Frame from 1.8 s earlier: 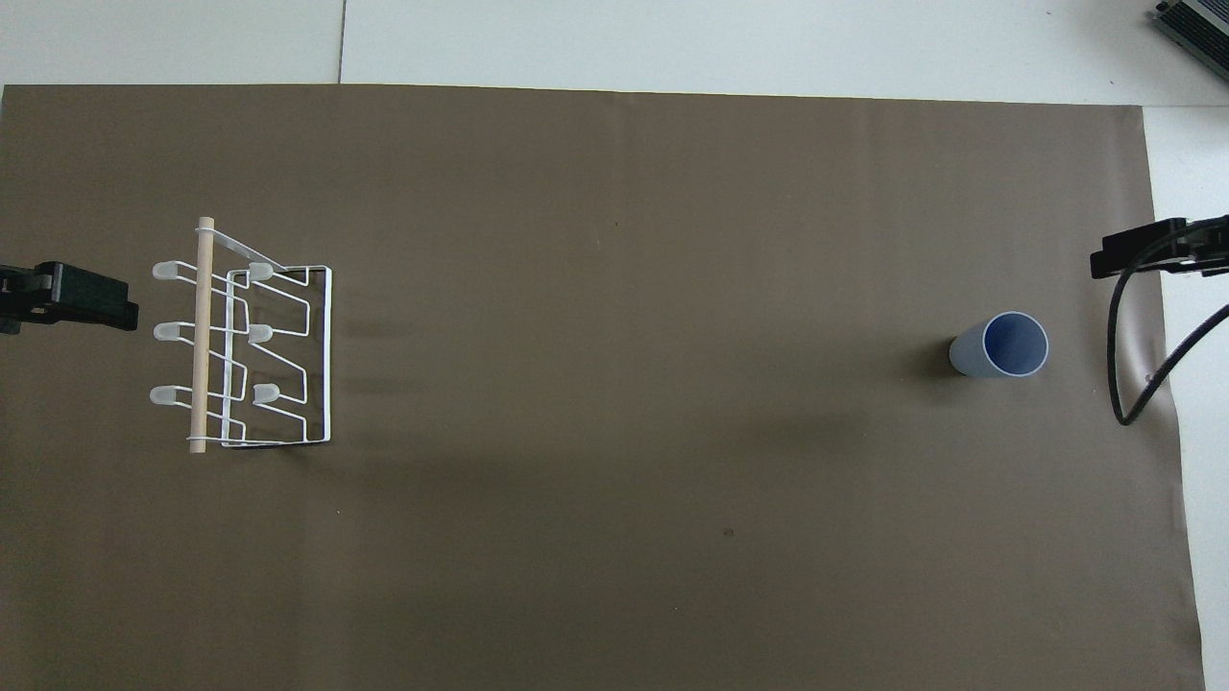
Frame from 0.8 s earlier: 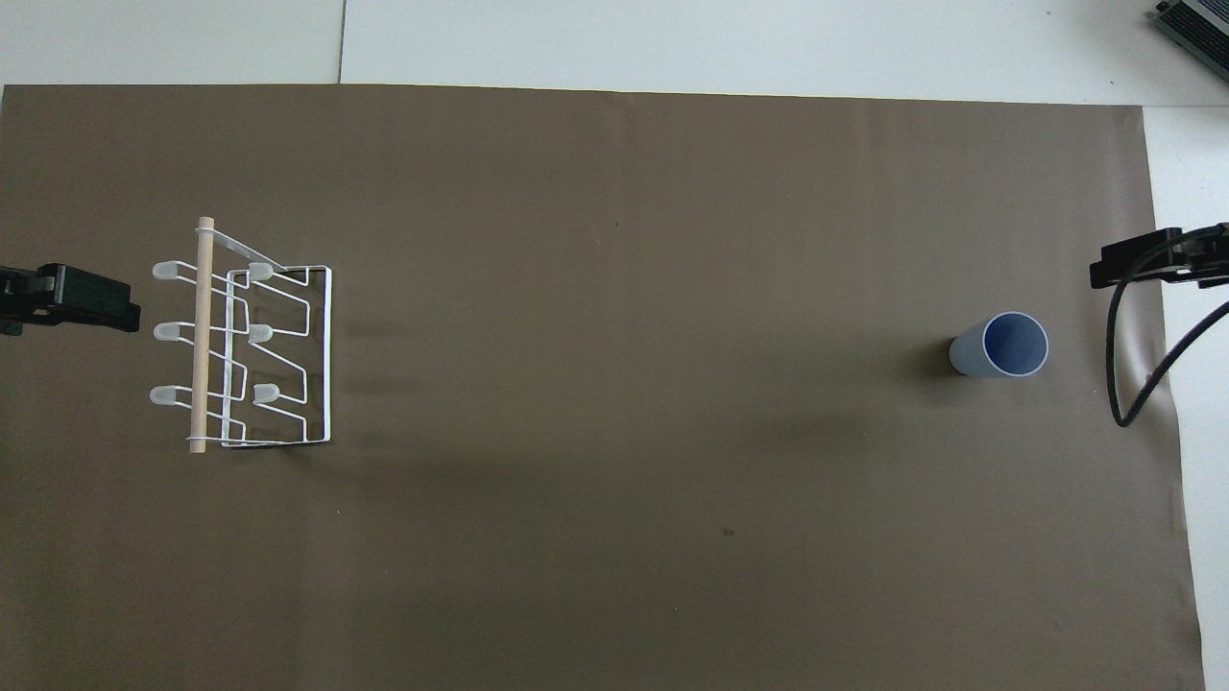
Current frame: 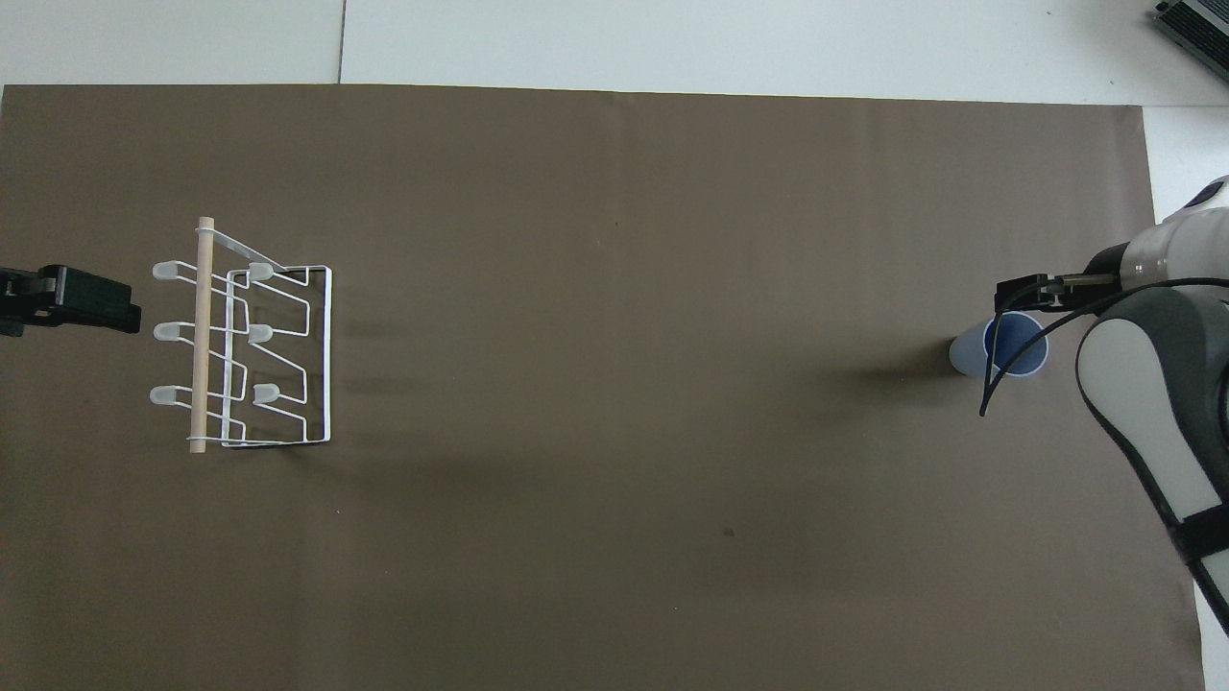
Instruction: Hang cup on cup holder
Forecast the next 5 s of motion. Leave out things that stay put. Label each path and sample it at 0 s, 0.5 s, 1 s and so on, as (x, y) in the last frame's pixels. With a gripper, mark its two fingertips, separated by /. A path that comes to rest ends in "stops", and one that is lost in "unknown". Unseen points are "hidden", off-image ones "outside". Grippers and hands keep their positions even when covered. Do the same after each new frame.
blue plastic cup: (1001, 345) (1001, 345) (1001, 345) (1001, 345) (1001, 345) (1001, 345) (1001, 345) (1007, 329) (968, 275) (850, 252) (721, 232)
robot's left gripper: (127, 318)/(15, 322) (126, 320)/(14, 323) (127, 321)/(15, 325) (122, 320)/(10, 324) (118, 320)/(6, 324) (109, 319)/outside (108, 320)/outside (108, 320)/outside (108, 323)/outside (145, 323)/(63, 369) (232, 304)/(194, 385)
robot's right gripper: (1081, 306)/(1001, 305) (1087, 319)/(1012, 325) (1073, 328)/(1000, 334) (1082, 335)/(1009, 344) (1071, 339)/(1000, 347) (1044, 347)/(1006, 349) (1026, 347)/(1023, 347) (1040, 346)/(1037, 346) (1012, 272)/(1009, 272) (879, 258)/(876, 257) (755, 263)/(752, 261)

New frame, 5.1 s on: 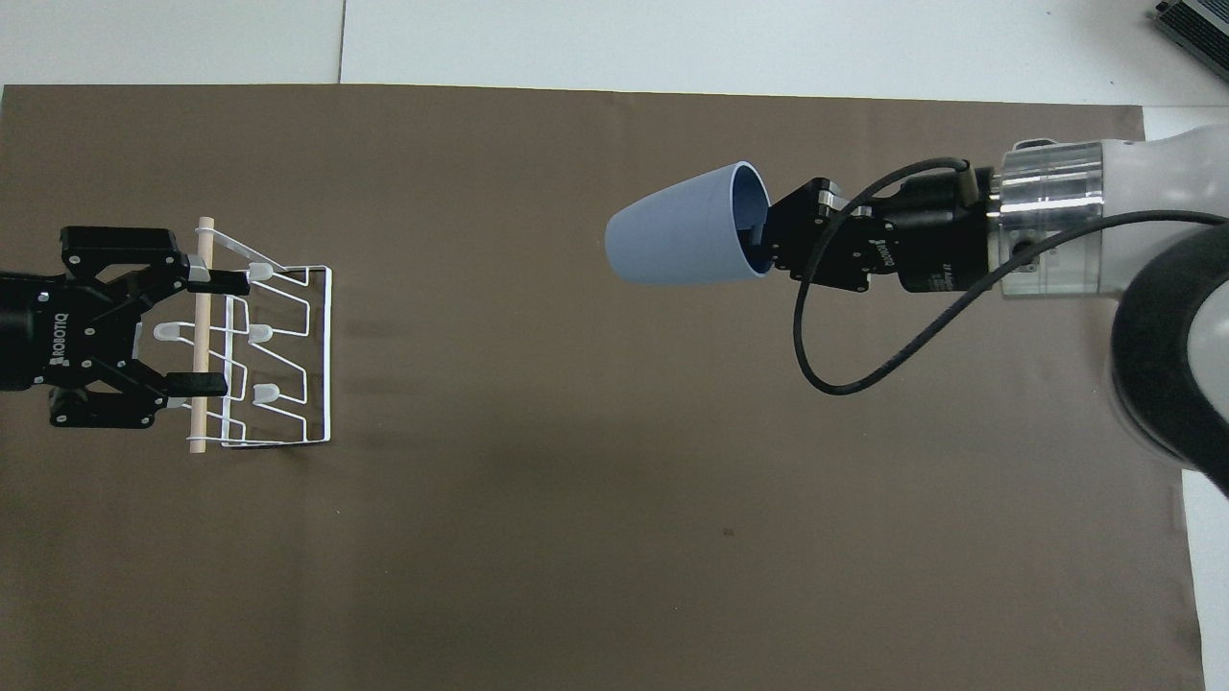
blue plastic cup: (691, 227) (565, 225) (495, 241) (487, 253) (491, 250) (495, 248) (497, 246) (501, 246) (501, 246) (505, 250) (501, 262)
robot's left gripper: (243, 284)/(222, 378) (280, 229)/(301, 343) (375, 192)/(411, 310) (409, 211)/(441, 325) (429, 215)/(460, 327) (438, 210)/(472, 322) (448, 207)/(484, 316) (452, 208)/(482, 292) (453, 208)/(482, 291) (459, 211)/(488, 295) (452, 218)/(476, 300)
robot's right gripper: (721, 252)/(719, 249) (563, 262)/(560, 259) (524, 285)/(521, 282) (522, 292)/(519, 288) (525, 289)/(522, 286) (529, 287)/(526, 283) (531, 285)/(528, 281) (535, 284)/(532, 281) (536, 284)/(533, 280) (558, 303)/(522, 250) (596, 302)/(540, 233)

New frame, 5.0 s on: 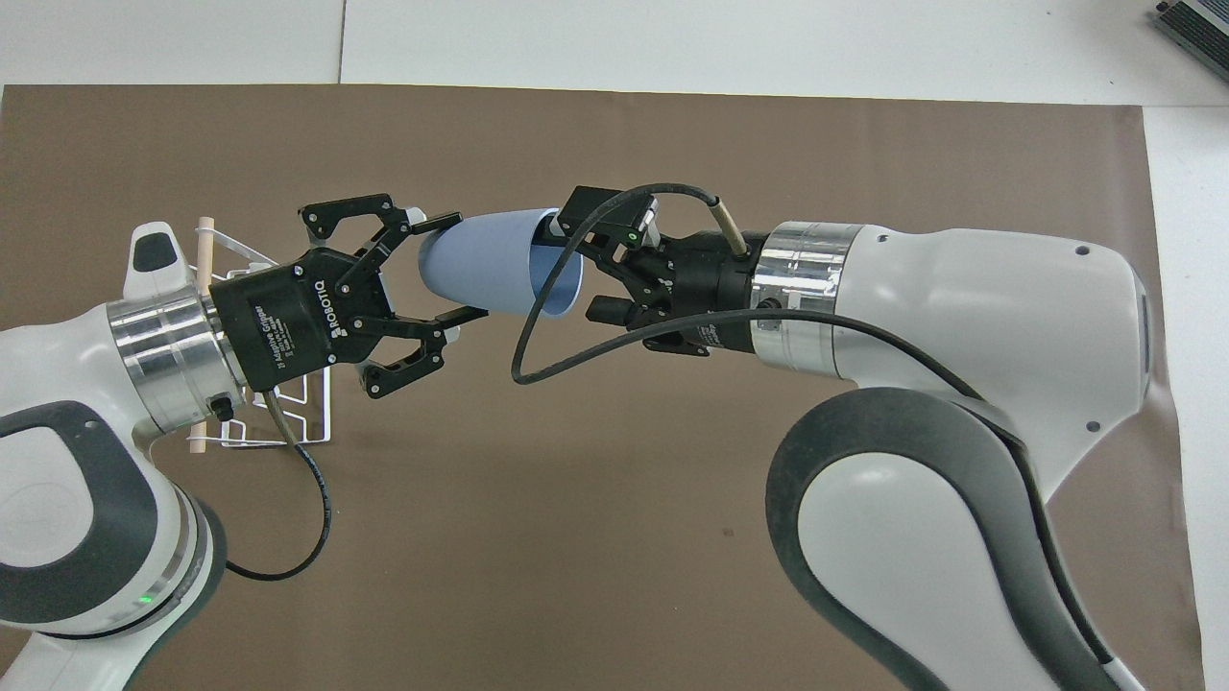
blue plastic cup: (503, 261) (456, 275) (406, 295) (349, 298) (262, 247) (234, 224) (234, 222) (244, 241) (271, 278) (289, 286) (296, 284)
robot's left gripper: (454, 218)/(477, 300) (414, 225)/(426, 301) (384, 247)/(366, 310) (337, 246)/(290, 294) (229, 196)/(179, 241) (219, 170)/(163, 205) (237, 183)/(181, 214) (246, 208)/(190, 236) (254, 216)/(192, 245) (243, 207)/(163, 239) (239, 220)/(152, 245)
robot's right gripper: (592, 304)/(537, 233) (748, 214)/(684, 174) (883, 207)/(802, 205) (1119, 254)/(1011, 266) outside/(1122, 330) (1210, 347)/(1106, 344) (1216, 341)/(1113, 335) stops

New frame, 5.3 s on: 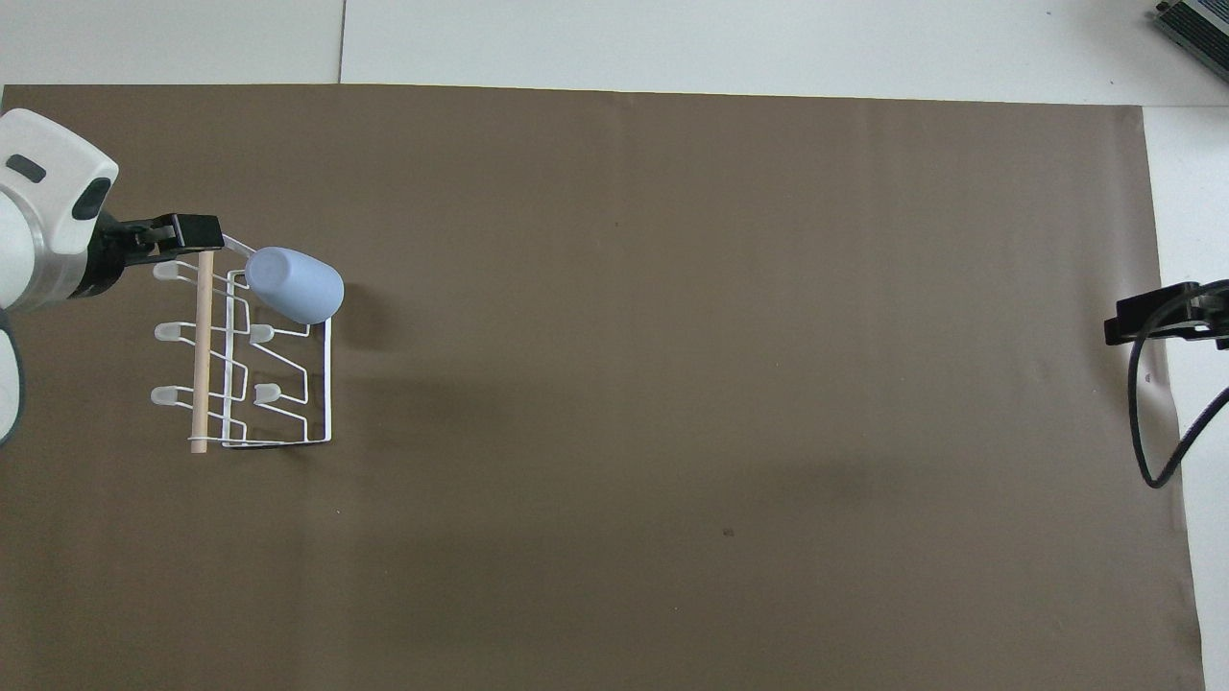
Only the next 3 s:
robot's left gripper: (208, 237)/(114, 255) (165, 284)/(54, 289) (144, 295)/(30, 301) (126, 318)/(13, 318) (128, 324)/(16, 323) (124, 325)/(11, 323) (91, 335)/outside

